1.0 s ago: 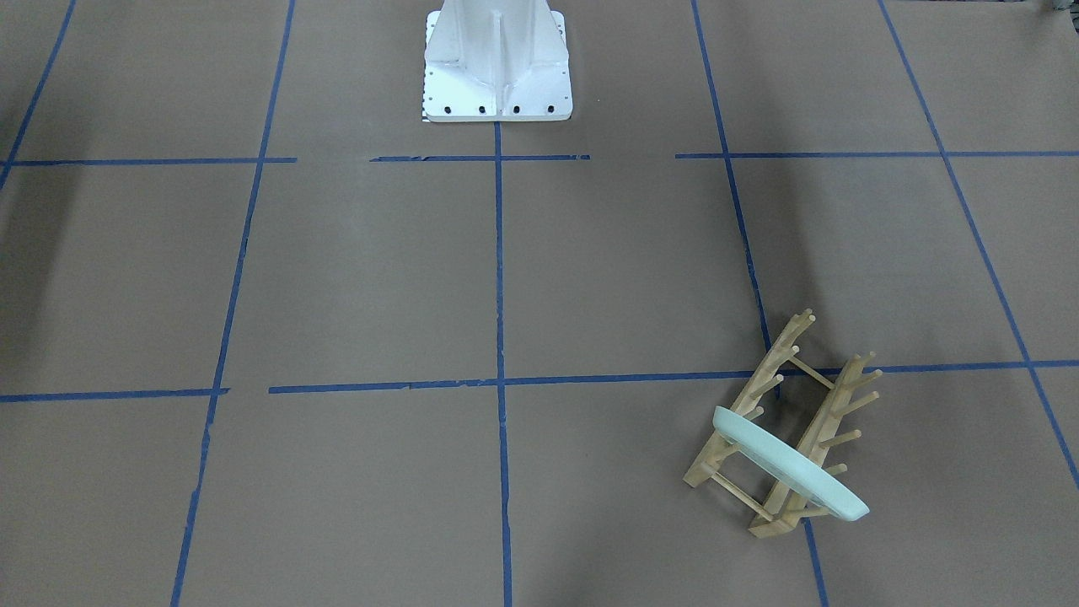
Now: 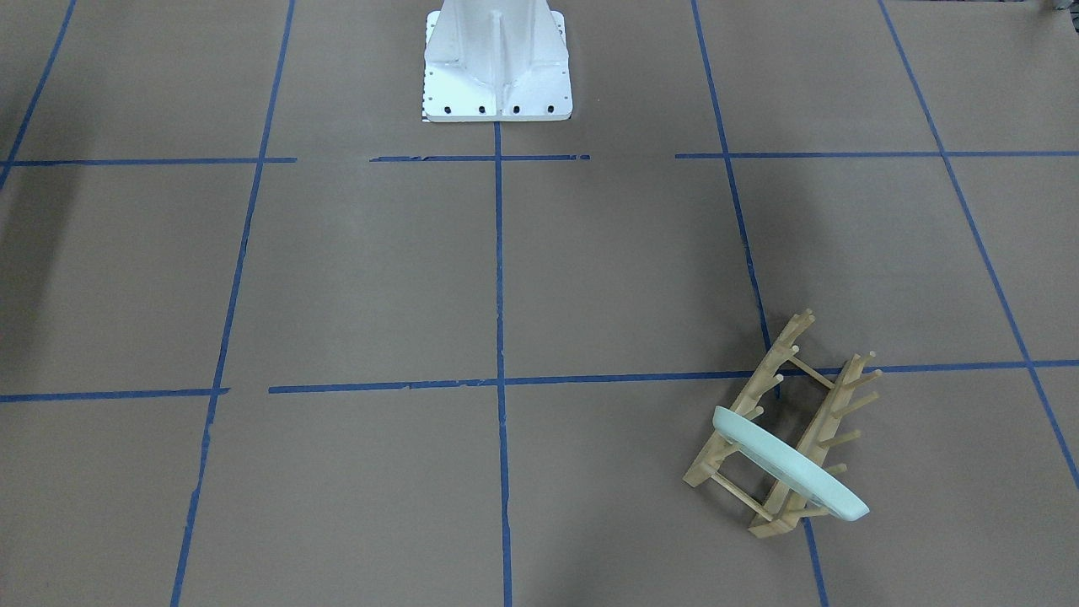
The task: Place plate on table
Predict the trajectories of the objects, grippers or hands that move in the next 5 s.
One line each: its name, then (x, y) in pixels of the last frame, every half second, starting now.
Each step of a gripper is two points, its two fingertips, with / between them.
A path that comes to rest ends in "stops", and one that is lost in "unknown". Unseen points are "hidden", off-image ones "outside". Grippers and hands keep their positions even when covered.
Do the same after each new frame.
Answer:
pale green plate: (789, 464) (789, 464) (789, 464) (789, 464) (789, 464) (789, 464) (796, 465) (803, 465) (828, 421) (856, 368) (834, 316)
robot's left gripper: outside outside outside (994, 333)/(972, 330) (883, 390)/(871, 402) (840, 438)/(828, 461) (803, 448)/(787, 471) (798, 468)/(797, 470) (864, 457)/(863, 458) (885, 396)/(885, 397) (796, 289)/(793, 290)

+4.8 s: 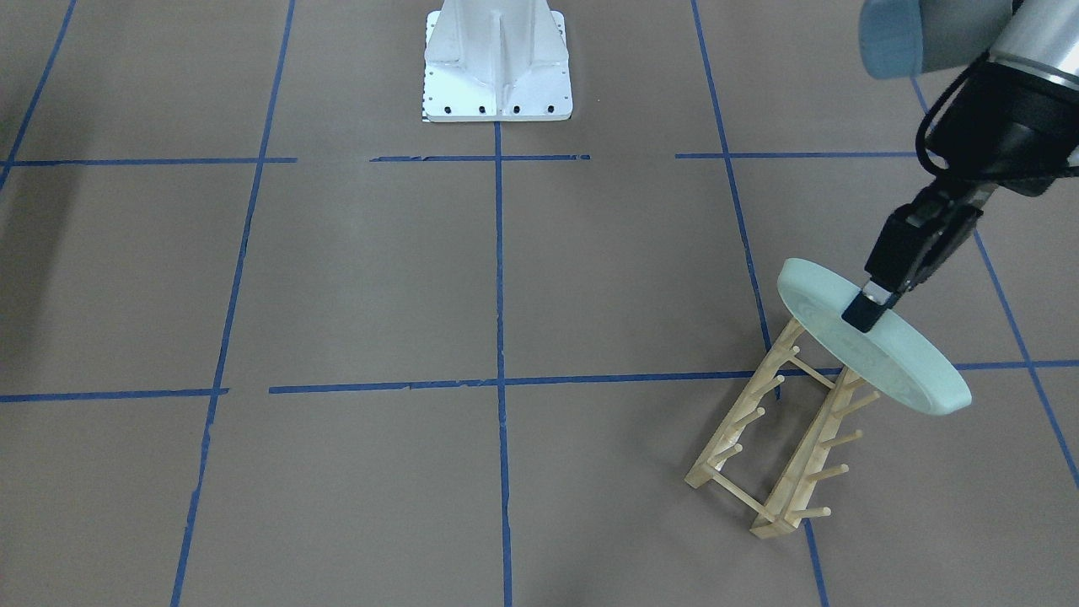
pale green plate: (873, 336) (768, 283) (696, 250) (687, 252) stops
robot's left gripper: (857, 327)/(855, 327) (687, 253)/(683, 254) (633, 243)/(630, 243) (631, 242)/(628, 242) (649, 232)/(608, 237) (711, 247)/(641, 250) (891, 283)/(799, 268) outside/(997, 267) outside outside outside

